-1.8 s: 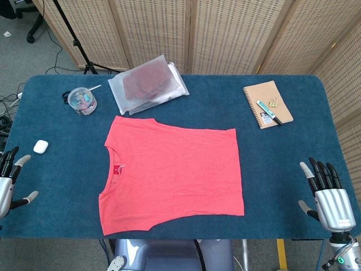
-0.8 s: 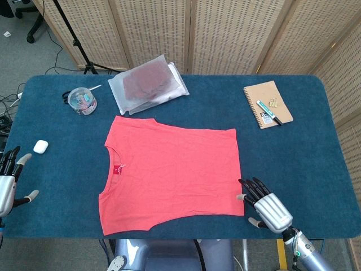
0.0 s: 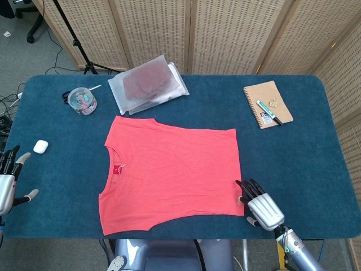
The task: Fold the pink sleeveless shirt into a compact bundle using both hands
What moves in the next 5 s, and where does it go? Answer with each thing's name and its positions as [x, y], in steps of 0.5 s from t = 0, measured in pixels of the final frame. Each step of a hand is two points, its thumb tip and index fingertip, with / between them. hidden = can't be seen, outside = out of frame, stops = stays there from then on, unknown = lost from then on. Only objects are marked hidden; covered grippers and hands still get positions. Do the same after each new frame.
left robot hand: [38, 191]/[30, 154] [37, 190]/[29, 153] [38, 190]/[30, 153] [45, 195]/[41, 161] [74, 218]/[84, 197] [90, 231]/[100, 218] [97, 235]/[108, 222] [102, 234]/[114, 221] [105, 232]/[117, 220] [109, 229]/[119, 218] [114, 223]/[119, 217]
right robot hand: [248, 218]/[239, 203] [244, 218]/[235, 204] [240, 214]/[234, 205] [238, 210]/[234, 205] [238, 209]/[234, 204] [239, 209]/[235, 204] stops

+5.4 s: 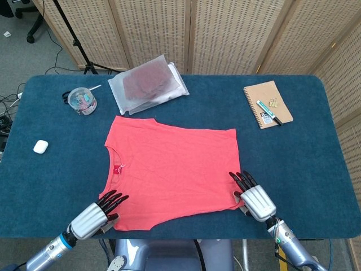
pink sleeveless shirt: [170, 173] [170, 173] [170, 168] [170, 156] [171, 148] [171, 145] stops
left robot hand: [113, 222]/[118, 217] [112, 220]/[116, 216] [107, 206]/[109, 202] [106, 169]/[109, 164] [113, 140]/[115, 134] [116, 128]/[119, 122] [117, 125]/[119, 119] [114, 126]/[118, 110] [106, 135]/[113, 110] [101, 152]/[112, 130] [103, 159]/[115, 140]
right robot hand: [240, 207]/[237, 201] [241, 206]/[237, 200] [240, 199]/[237, 193] [243, 172]/[240, 165] [243, 150]/[240, 143] [242, 137]/[240, 128] [243, 139]/[241, 114] [257, 150]/[255, 114] [274, 163]/[273, 126] [281, 172]/[281, 134] [283, 173]/[285, 135]

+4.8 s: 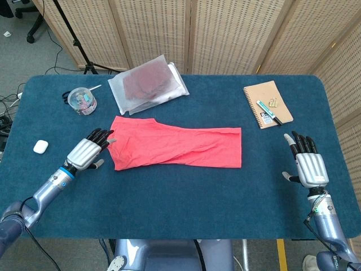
pink sleeveless shirt: [171, 145] [171, 145] [171, 145] [172, 145] [172, 145] [172, 145] [165, 145] [139, 144] [101, 143] [96, 143] [113, 144]
left robot hand: [103, 161]/[116, 140] [103, 156]/[114, 139] [107, 153]/[117, 137] [108, 148]/[115, 140] [109, 147]/[115, 139] [109, 146]/[115, 139] [100, 143]/[105, 137] [72, 138]/[76, 131] [29, 131]/[32, 124] [26, 127]/[29, 120] [76, 124]/[82, 116]

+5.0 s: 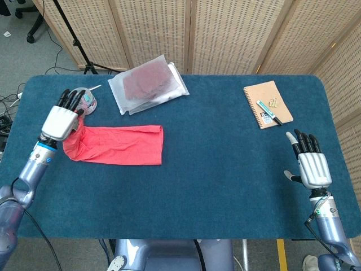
pink sleeveless shirt: [113, 144] [126, 143] [129, 143] [130, 143] stops
left robot hand: [76, 124]/[82, 116] [127, 128]/[134, 121] [150, 138]/[156, 133] [160, 144]/[167, 138] [160, 143]/[174, 120] [151, 138]/[161, 108] [126, 142]/[132, 110] [136, 153]/[142, 122] [149, 158]/[158, 128] [146, 153]/[154, 123] [151, 154]/[158, 123]

